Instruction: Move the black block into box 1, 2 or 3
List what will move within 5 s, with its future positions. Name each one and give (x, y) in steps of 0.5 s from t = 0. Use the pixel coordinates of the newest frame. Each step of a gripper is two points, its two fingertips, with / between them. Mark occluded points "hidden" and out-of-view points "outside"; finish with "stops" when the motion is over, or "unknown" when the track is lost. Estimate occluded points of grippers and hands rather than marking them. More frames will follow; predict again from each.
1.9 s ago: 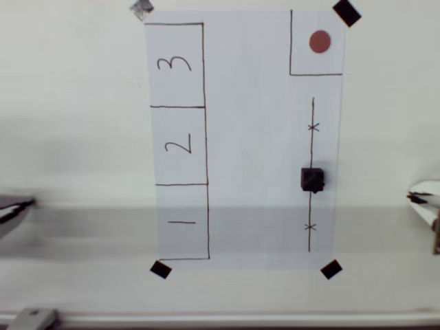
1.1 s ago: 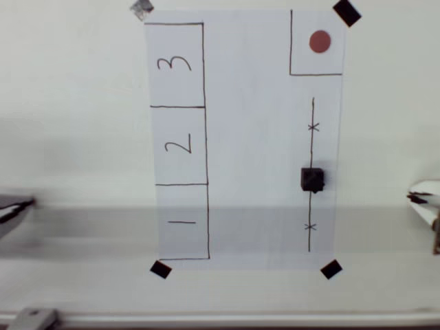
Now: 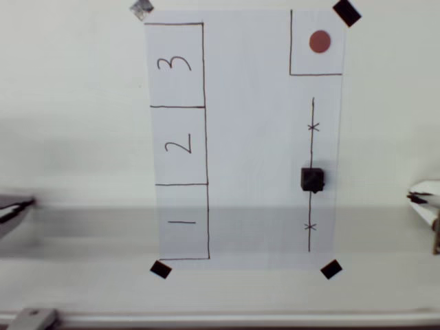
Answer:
black block: (312, 179) (312, 179) (312, 179) (312, 179) (312, 179) (312, 179) (312, 179) (312, 179) (312, 179) (312, 179) (310, 191)
gripper: (410, 192)/(410, 192) (410, 192)/(410, 192) (410, 192)/(410, 192) (411, 192)/(411, 192) (409, 200)/(408, 203) (370, 201)/(368, 223) (327, 197)/(325, 235) (311, 197)/(310, 241) (304, 198)/(305, 241) (309, 196)/(310, 238) (312, 194)/(312, 206)

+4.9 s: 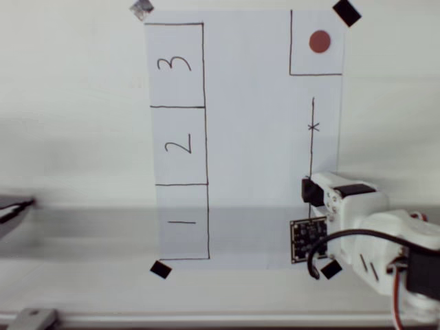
black block: (313, 190) (295, 197) (268, 195) (220, 170) (196, 144) (189, 139) (179, 145) (173, 138) stops
gripper: (312, 194)/(312, 206) (313, 194)/(313, 207) (269, 207)/(268, 220) (220, 174)/(217, 189) (200, 147)/(197, 161) (191, 148)/(188, 162) (184, 154)/(182, 169) (184, 154)/(179, 190) (202, 176)/(201, 181) (269, 192)/(269, 192) (339, 209)/(339, 209)

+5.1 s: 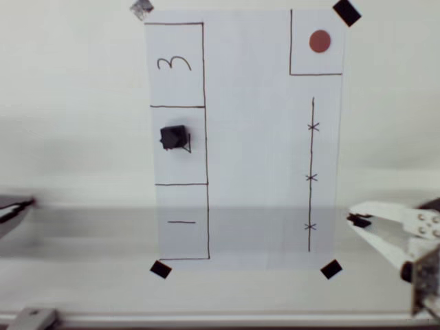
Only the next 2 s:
gripper: (348, 210)/(348, 210) (375, 201)/(375, 201) (377, 199)/(377, 199) (409, 191)/(409, 191) (409, 192)/(409, 192)

